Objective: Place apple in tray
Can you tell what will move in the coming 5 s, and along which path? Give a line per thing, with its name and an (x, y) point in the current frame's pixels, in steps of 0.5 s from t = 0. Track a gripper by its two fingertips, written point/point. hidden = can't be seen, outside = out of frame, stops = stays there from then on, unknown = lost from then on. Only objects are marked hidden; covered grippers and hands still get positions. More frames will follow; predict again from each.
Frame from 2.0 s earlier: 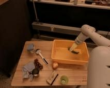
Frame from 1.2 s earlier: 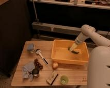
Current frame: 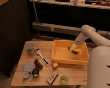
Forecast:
robot's right gripper: (70, 50)/(74, 45) (70, 50)/(74, 45) (71, 53)/(77, 47) (73, 62)/(79, 56) (73, 63)/(78, 56) (67, 70)/(73, 61) (61, 80)/(65, 67) (62, 83)/(61, 68) (62, 80)/(65, 65) (61, 78)/(67, 65) (61, 78)/(67, 64)

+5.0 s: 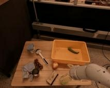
robot's right gripper: (61, 78)/(67, 64) (58, 71)/(65, 61) (54, 68)/(61, 59) (53, 68)/(60, 60) (53, 68)/(61, 61) (53, 65)/(62, 62) (52, 64)/(61, 60) (52, 64)/(61, 60) (52, 65)/(61, 62) (52, 67)/(61, 63) (51, 66)/(60, 63)

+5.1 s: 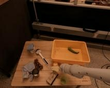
red-yellow apple: (55, 66) (55, 65) (55, 65) (55, 65) (55, 65) (55, 65) (54, 65) (53, 66) (52, 65) (55, 62) (62, 55)
robot's right gripper: (51, 66)/(60, 62) (51, 65)/(60, 62) (51, 65)/(60, 61) (51, 65)/(59, 62) (51, 65)/(59, 62) (54, 64)/(56, 63) (54, 64)/(54, 63) (53, 65)/(54, 65) (51, 66)/(52, 65) (52, 62)/(53, 62) (61, 55)/(61, 54)

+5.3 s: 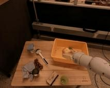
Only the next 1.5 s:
red-yellow apple: (66, 51) (70, 47) (70, 49) (67, 51)
robot's right gripper: (66, 51)/(67, 51) (70, 46)/(70, 46) (69, 48)/(70, 48) (65, 51)/(66, 50)

